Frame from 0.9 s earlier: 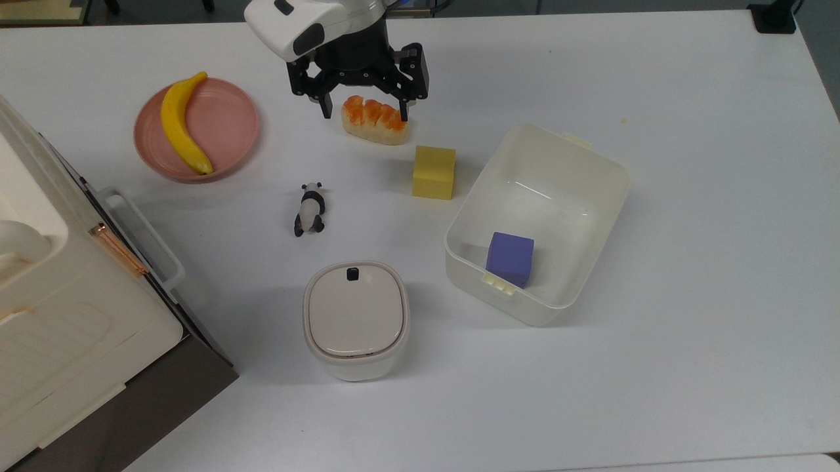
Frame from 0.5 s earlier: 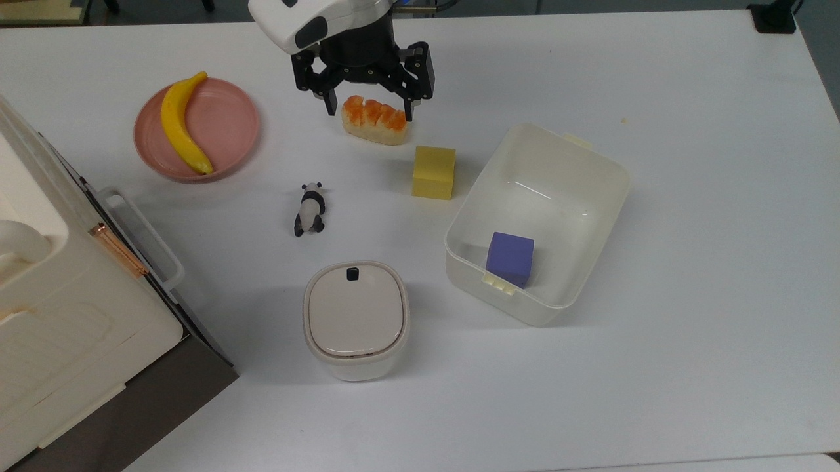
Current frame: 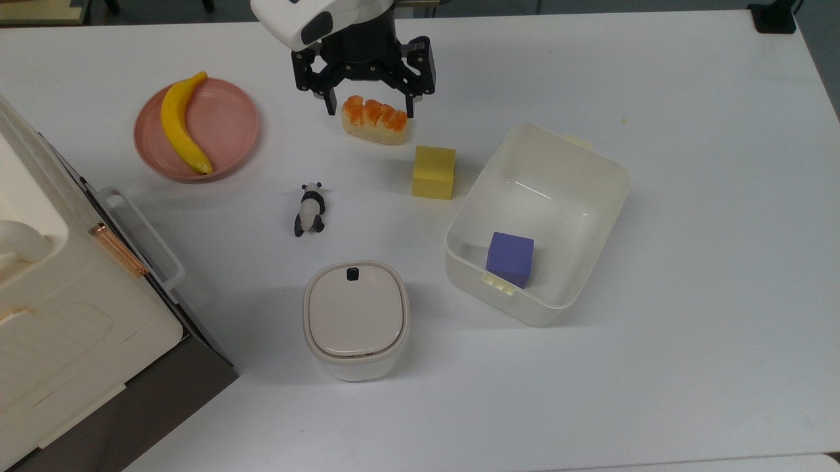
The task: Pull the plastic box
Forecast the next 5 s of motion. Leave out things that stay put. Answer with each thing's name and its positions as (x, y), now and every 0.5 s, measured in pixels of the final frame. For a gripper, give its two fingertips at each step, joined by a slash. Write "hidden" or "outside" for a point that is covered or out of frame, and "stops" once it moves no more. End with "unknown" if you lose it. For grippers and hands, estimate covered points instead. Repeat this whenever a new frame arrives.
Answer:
translucent plastic box: (537, 226) (537, 226) (537, 226) (537, 226) (537, 226) (537, 226) (537, 226) (525, 221) (516, 218) stops
purple cube: (509, 260) (509, 260) (509, 260) (509, 260) (509, 260) (509, 260) (509, 260) (495, 254) (485, 249) stops
gripper: (336, 110)/(407, 112) (348, 116)/(417, 116) (355, 125)/(421, 121) (389, 137)/(452, 122) (449, 180)/(501, 147) (487, 220)/(527, 181) (488, 224)/(524, 186) (466, 199)/(505, 160) (447, 190)/(489, 153) (428, 152)/(494, 140) (346, 103)/(416, 103)

